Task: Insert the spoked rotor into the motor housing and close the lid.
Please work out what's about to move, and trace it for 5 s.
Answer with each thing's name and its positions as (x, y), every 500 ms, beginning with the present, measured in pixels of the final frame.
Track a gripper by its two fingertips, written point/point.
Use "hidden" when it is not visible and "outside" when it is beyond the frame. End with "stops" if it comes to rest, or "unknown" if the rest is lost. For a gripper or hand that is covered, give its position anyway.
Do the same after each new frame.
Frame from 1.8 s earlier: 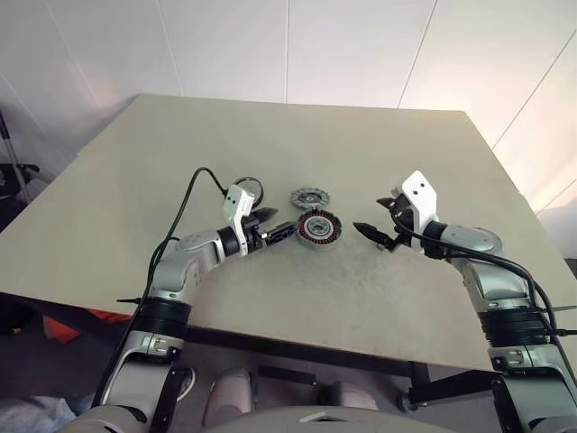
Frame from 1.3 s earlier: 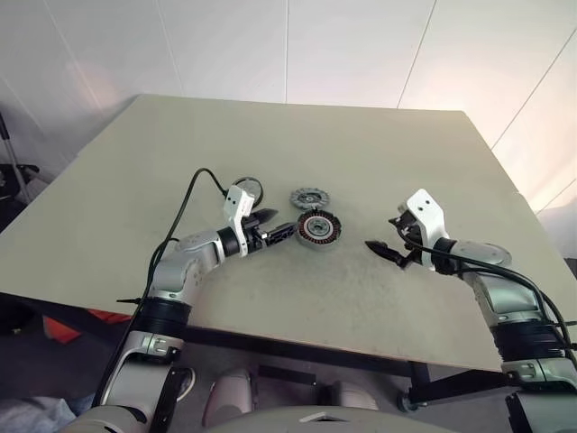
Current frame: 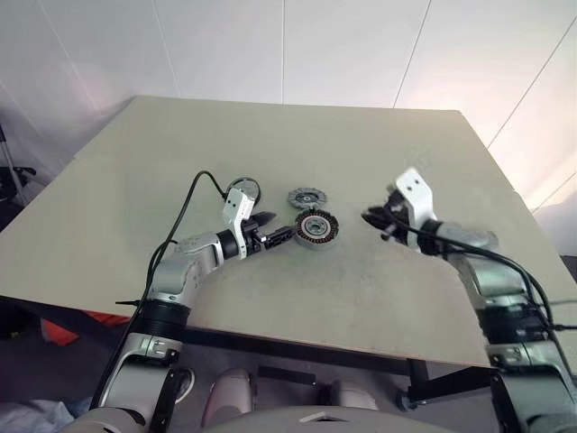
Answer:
left gripper: (277, 215)/(297, 229) (273, 214)/(295, 228) (269, 213)/(291, 227) (266, 213)/(288, 226) (268, 214)/(290, 227) (267, 215)/(290, 227) (267, 215)/(290, 228) (268, 215)/(290, 228) (267, 214)/(290, 228) (267, 214)/(290, 228) (264, 211)/(287, 223)
right gripper: (361, 215)/(368, 209) (334, 212)/(342, 205) (319, 222)/(328, 211) (309, 228)/(319, 215) (309, 227)/(320, 215) (310, 226)/(321, 215) (314, 224)/(322, 216) (317, 221)/(323, 214) (318, 216)/(323, 211) (318, 211)/(323, 208) (317, 211)/(322, 208)

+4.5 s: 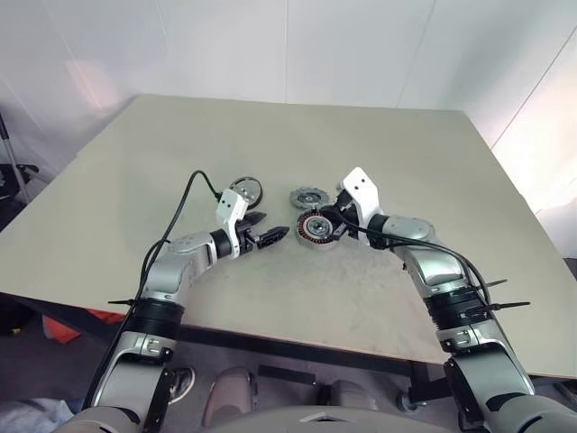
spoked rotor: (245, 192) (245, 192) (245, 192) (245, 192) (245, 192) (248, 191) (254, 189) (259, 177) (299, 181) (321, 205) (320, 218)
left gripper: (267, 214)/(290, 228) (264, 211)/(287, 223) (261, 209)/(283, 217) (253, 206)/(269, 207) (245, 197)/(254, 192) (242, 189)/(245, 182) (247, 192)/(250, 187) (255, 184)/(258, 179) (292, 189)/(296, 183) (314, 212)/(318, 207) (312, 225)/(317, 219)
right gripper: (318, 211)/(323, 208) (317, 211)/(322, 208) (316, 208)/(321, 206) (319, 203)/(323, 201) (322, 200)/(326, 197) (325, 198)/(329, 195) (328, 197)/(332, 194) (354, 190)/(358, 187) (384, 194)/(389, 190) (396, 198)/(401, 196) (395, 198)/(400, 195)

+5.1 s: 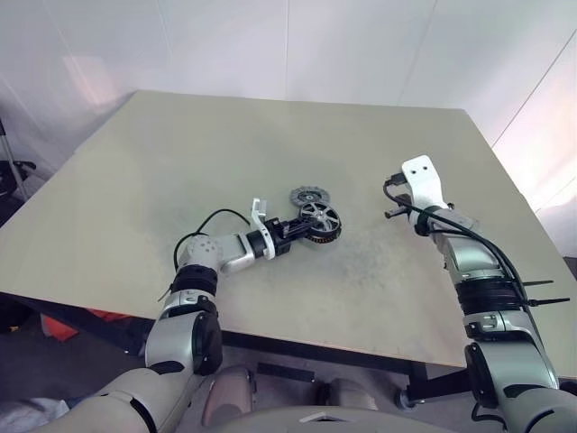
spoked rotor: (320, 220) (304, 224) (294, 223) (285, 222) (257, 212) (252, 213) (247, 209) (242, 206) (242, 206) (242, 206) (267, 208)
round motor housing: (318, 229) (305, 233) (294, 230) (284, 229) (256, 217) (252, 218) (247, 214) (242, 209) (242, 209) (242, 209) (267, 211)
gray round lid: (310, 198) (325, 207) (314, 204) (305, 202) (272, 190) (280, 198) (276, 193) (271, 189) (270, 189) (270, 189) (292, 189)
left gripper: (312, 226)/(316, 221) (293, 219)/(297, 212) (282, 213)/(286, 204) (272, 207)/(276, 198) (248, 198)/(252, 189) (245, 198)/(250, 189) (238, 197)/(242, 189) (230, 195)/(234, 188) (221, 191)/(223, 187) (225, 196)/(227, 191) (258, 202)/(261, 197)
right gripper: (395, 198)/(399, 195) (373, 177)/(378, 174) (347, 180)/(350, 178) (327, 185)/(330, 183) (310, 192)/(313, 190) (309, 195)/(312, 192) (308, 197)/(311, 194) (307, 198)/(310, 197) (285, 199)/(287, 196) (274, 192)/(278, 190) (287, 180)/(290, 178)

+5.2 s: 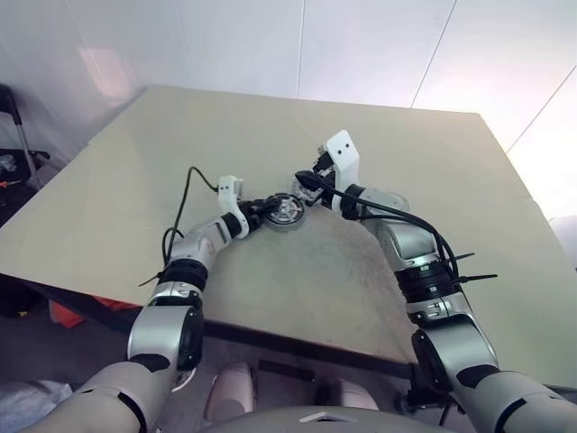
spoked rotor: (284, 209) (312, 219) (319, 226) (317, 225) (313, 224) (313, 224) (313, 224) (313, 224) (313, 224) (319, 217) (317, 219)
round motor housing: (284, 213) (312, 223) (319, 229) (317, 229) (313, 227) (313, 227) (313, 227) (313, 227) (313, 227) (318, 220) (316, 223)
gray round lid: (307, 189) (328, 198) (337, 202) (338, 202) (333, 200) (333, 200) (335, 201) (335, 201) (334, 202) (356, 207) (353, 219)
left gripper: (278, 206)/(281, 200) (304, 215)/(307, 209) (307, 223)/(311, 218) (256, 208)/(259, 204) (256, 205)/(259, 201) (255, 206)/(257, 203) (254, 208)/(256, 204) stops
right gripper: (295, 175)/(298, 173) (298, 172)/(301, 170) (305, 168)/(308, 166) (331, 192)/(335, 190) (313, 216)/(316, 213) (324, 212)/(328, 208) (333, 218)/(336, 213) (331, 222)/(335, 216) (329, 226)/(337, 218) (334, 234)/(345, 213) (328, 236)/(339, 217)

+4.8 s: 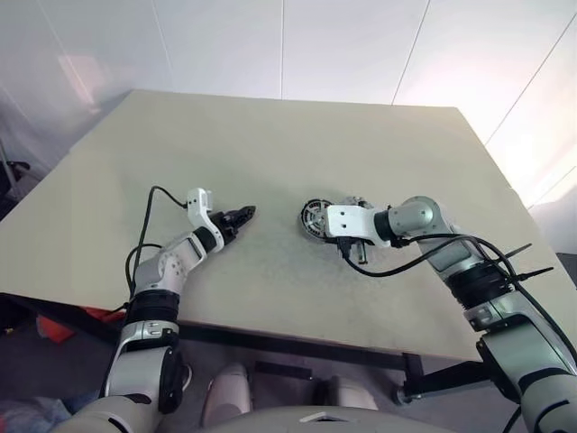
gray round lid: (356, 214) (348, 227) (356, 230) (364, 233) (362, 231) (361, 229) (342, 225) (316, 223) stops
left gripper: (253, 210)/(256, 207) (254, 212)/(256, 208) (260, 215)/(262, 211) (266, 217)/(269, 214) stops
right gripper: (334, 235)/(344, 214) (317, 237)/(332, 221) (348, 233)/(357, 227) (379, 228)/(382, 234) (364, 232)/(368, 239) (349, 221)/(355, 232) (324, 211)/(338, 218) (297, 207)/(321, 199) (294, 219)/(319, 204) (293, 227)/(319, 207) (295, 227)/(319, 208)

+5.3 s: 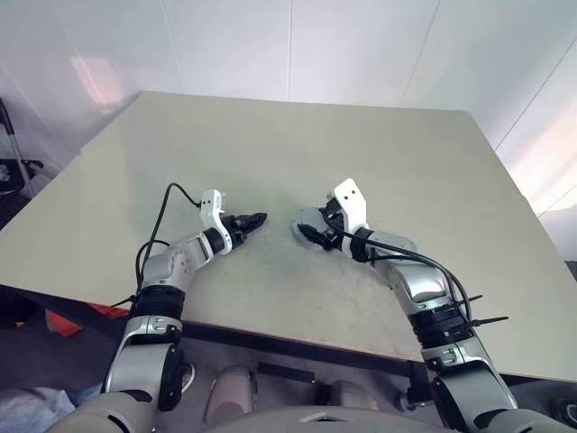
round motor housing: (314, 230) (314, 230) (314, 230) (316, 230) (318, 231) (319, 232) (321, 232) (325, 234) (326, 235) (322, 235) (313, 233)
gray round lid: (315, 224) (314, 223) (315, 222) (317, 223) (319, 224) (320, 226) (322, 227) (325, 228) (326, 230) (322, 229) (314, 227)
left gripper: (265, 217)/(268, 214) (265, 217)/(267, 214) (264, 218)/(266, 214) (271, 218)/(273, 214) (288, 216)/(290, 212) (304, 214)/(308, 211) (311, 215)/(315, 212) (314, 217)/(318, 213) (316, 217)/(320, 214) (315, 217)/(319, 213) (310, 213)/(315, 208)
right gripper: (297, 225)/(319, 208) (297, 223)/(320, 207) (297, 222)/(320, 206) (299, 224)/(321, 206) (301, 225)/(322, 208) (302, 226)/(323, 210) (304, 228)/(326, 211) (322, 222)/(348, 207) (333, 220)/(357, 220) (326, 223)/(345, 242) (301, 220)/(317, 244)

